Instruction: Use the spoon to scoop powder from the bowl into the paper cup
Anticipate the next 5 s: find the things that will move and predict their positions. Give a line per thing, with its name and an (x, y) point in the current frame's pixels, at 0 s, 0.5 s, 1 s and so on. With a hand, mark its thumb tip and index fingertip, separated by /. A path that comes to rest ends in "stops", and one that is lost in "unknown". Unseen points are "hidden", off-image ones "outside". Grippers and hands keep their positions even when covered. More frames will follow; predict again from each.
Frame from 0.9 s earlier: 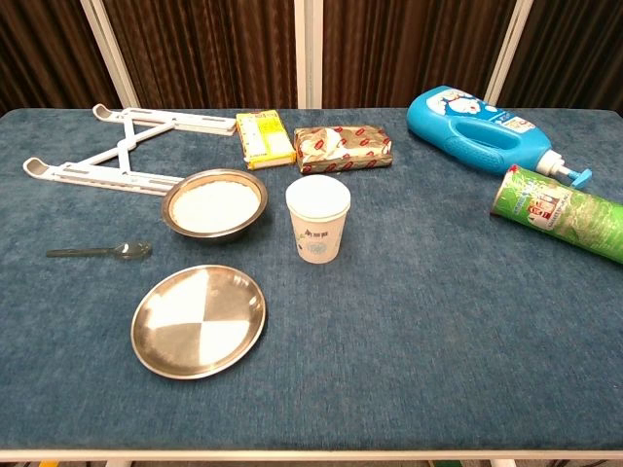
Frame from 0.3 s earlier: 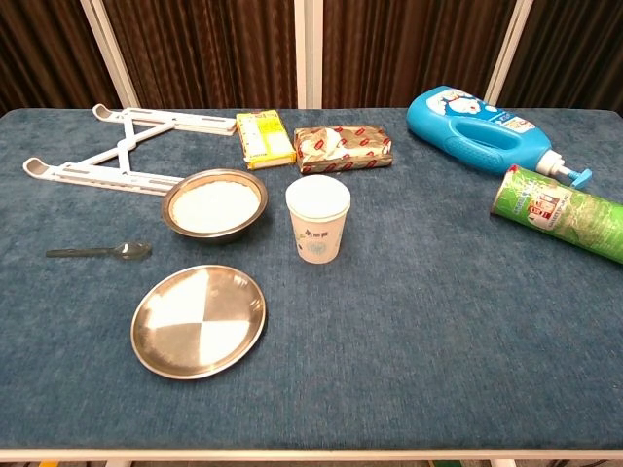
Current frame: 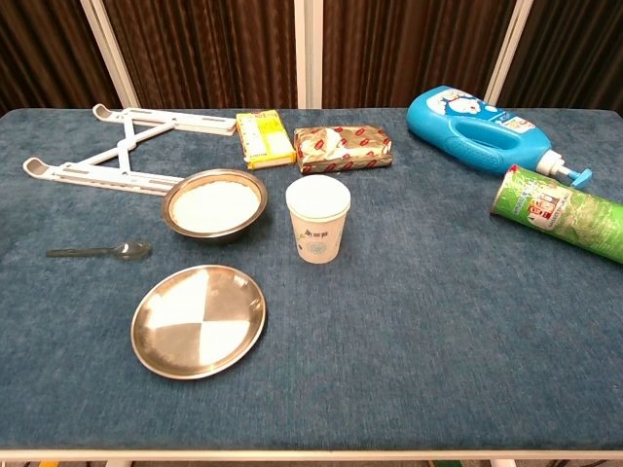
clear plastic spoon: (105, 251) (105, 251) (105, 251) (105, 251) (104, 252) (100, 252) (99, 244) (120, 186) (156, 175) (181, 187) (187, 190)
five-fingered robot hand: outside (43, 231)/(55, 196) (71, 261)/(78, 236) (70, 259)/(76, 244) (70, 259)/(74, 248) (67, 257)/(71, 247) (65, 247)/(70, 238) (86, 183)/(91, 174) (122, 157)/(128, 150) (150, 168)/(157, 161) (150, 177)/(156, 169)

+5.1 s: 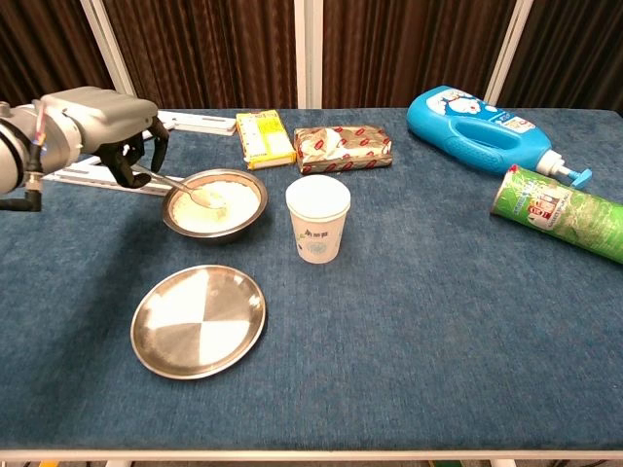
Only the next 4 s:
clear plastic spoon: (187, 190) (180, 153) (233, 149) (262, 154) (282, 161) (292, 162) (302, 158) (243, 184) (196, 297)
five-fingered robot hand: (149, 178)/(155, 170) (145, 153)/(149, 144) (195, 138)/(201, 130) (228, 131)/(234, 123) (251, 128)/(259, 119) (270, 128)/(279, 121) (266, 119)/(276, 108) (201, 166)/(211, 155) (163, 270)/(172, 263)

